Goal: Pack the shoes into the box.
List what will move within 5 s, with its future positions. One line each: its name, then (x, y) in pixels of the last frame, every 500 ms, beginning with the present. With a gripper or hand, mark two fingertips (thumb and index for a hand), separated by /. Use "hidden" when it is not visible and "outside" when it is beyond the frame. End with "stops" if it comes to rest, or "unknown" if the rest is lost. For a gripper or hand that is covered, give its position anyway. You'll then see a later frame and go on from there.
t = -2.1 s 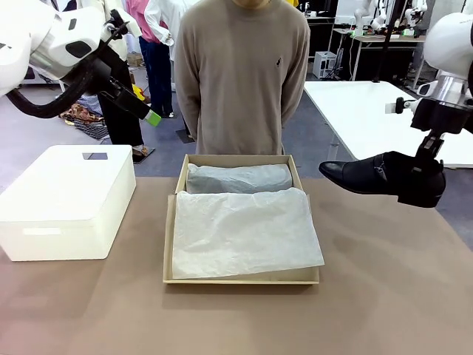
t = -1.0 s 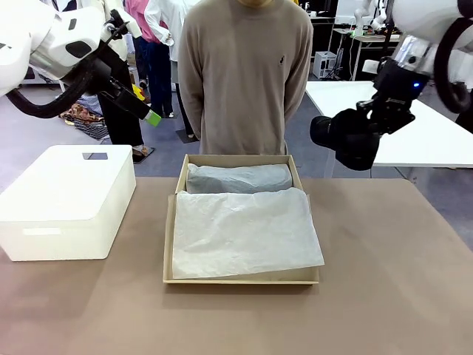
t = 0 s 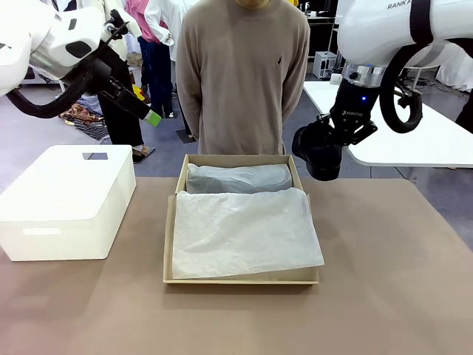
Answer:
black leather shoe: (317, 151) (309, 144) (299, 144) (282, 155) (273, 156) (265, 158) (261, 159) (256, 160) (246, 164) (241, 173) (239, 178)
robot's right gripper: (334, 158)/(332, 158) (332, 158)/(330, 157) (307, 152)/(305, 151) (289, 165)/(288, 164) (257, 167)/(256, 165) (260, 167)/(259, 166) (255, 167)/(254, 166) (239, 170)/(238, 169) (224, 174)/(224, 172) (218, 181)/(218, 179) (215, 185)/(215, 184)

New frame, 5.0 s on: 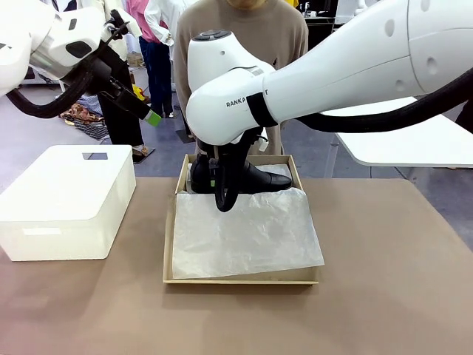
black leather shoe: (239, 178) (239, 180) (239, 183) (238, 195) stops
hand on the left: outside outside outside outside outside outside (197, 164)/(191, 173) (220, 146)/(215, 155) (227, 171)/(219, 181) (232, 187)/(225, 194) (231, 197)/(225, 205)
robot's right gripper: (215, 185)/(215, 184) (215, 189)/(215, 188) (215, 192)/(215, 188) (214, 181)/(216, 166) (215, 174)/(218, 152) (215, 175)/(218, 153) (225, 161)/(224, 139) (277, 150)/(256, 133) (321, 141)/(286, 132) (329, 144)/(292, 136) (329, 144)/(292, 136)

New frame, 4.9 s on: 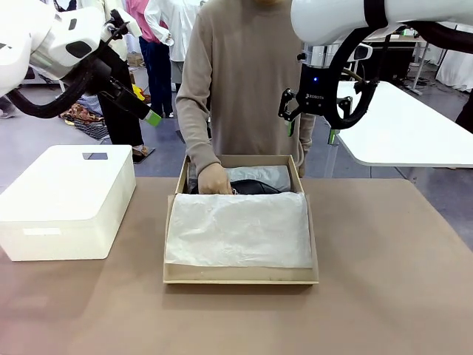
white tissue paper: (239, 230) (240, 228) (241, 226) (239, 226) (242, 208) (248, 174) (246, 174) (240, 182) stops
hand on the left: (232, 193)/(225, 200) (226, 211)/(222, 224) (221, 229)/(219, 248) (218, 232)/(205, 255) (220, 197)/(206, 208) (227, 152)/(228, 157) (228, 153)/(225, 158) (228, 166)/(214, 172) (236, 128)/(228, 139) (245, 91)/(242, 106) outside
hand on the right: outside outside (303, 176)/(306, 180) (312, 178)/(316, 183) (307, 167)/(311, 172) (271, 136)/(275, 128) (258, 137)/(262, 140) (253, 148)/(256, 167) (268, 132)/(273, 148) (284, 116)/(291, 128) outside
robot's right gripper: (329, 144)/(292, 136) (338, 139)/(299, 134) (360, 131)/(329, 130) (370, 136)/(359, 135) (364, 139)/(362, 140) (362, 143)/(362, 143) (362, 142)/(362, 142) (351, 151)/(351, 151) (357, 173)/(357, 173) (360, 184)/(361, 184) (359, 183)/(359, 183)

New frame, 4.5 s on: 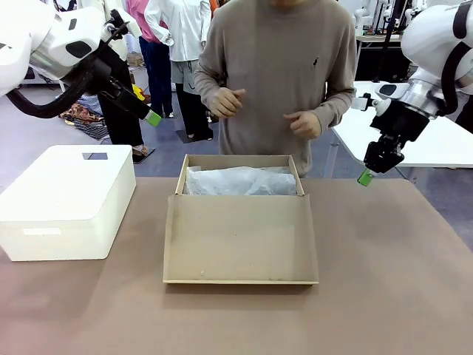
robot's right gripper: (360, 184)/(361, 184) (359, 183)/(359, 183) (350, 184)/(350, 184) (337, 203)/(337, 203) (332, 209)/(332, 210) (332, 211)/(332, 211) (324, 224)/(324, 224) (318, 234)/(318, 235) (311, 241)/(312, 241) (306, 245)/(306, 245) (303, 244)/(303, 244)

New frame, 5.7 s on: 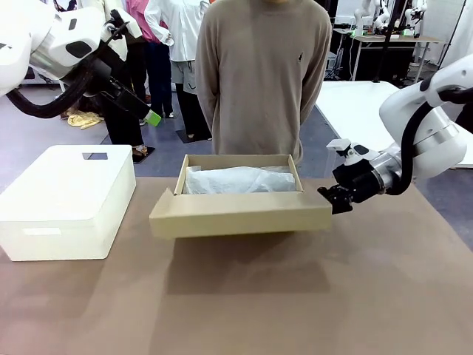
cardboard shoebox with hinged lid: (241, 197) (240, 180) (240, 171) (239, 176) (239, 192) stops
robot's left gripper: (157, 122)/(138, 106) (157, 122)/(138, 106) (157, 122)/(138, 106) (157, 122)/(138, 106) (157, 122)/(138, 106) (157, 122)/(138, 106) (157, 122)/(138, 106) (157, 122)/(138, 106) (157, 122)/(138, 106) (158, 122)/(139, 106) (179, 115)/(168, 108)
robot's right gripper: (300, 217)/(300, 217) (298, 193)/(298, 193) (299, 180)/(299, 180) (293, 172)/(293, 172) (292, 171)/(292, 171) (292, 171)/(292, 171) (292, 170)/(292, 170) (297, 145)/(296, 146) (308, 142)/(305, 147) (323, 146)/(316, 155) (332, 152)/(325, 164)

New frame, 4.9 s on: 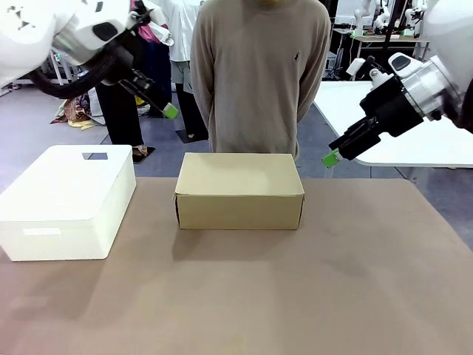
robot's left gripper: (175, 115)/(163, 106) (190, 121)/(187, 120) (200, 129)/(200, 129) (201, 128)/(201, 128) (205, 131)/(204, 131) (219, 130)/(219, 130) (228, 138)/(228, 138) (235, 147)/(235, 147) (234, 155)/(233, 155) (234, 159)/(234, 159) (233, 145)/(233, 145)
robot's right gripper: (330, 152)/(323, 163) (339, 145)/(329, 162) (339, 143)/(328, 162) (339, 144)/(329, 162) (342, 135)/(329, 153) (343, 124)/(326, 140) stops

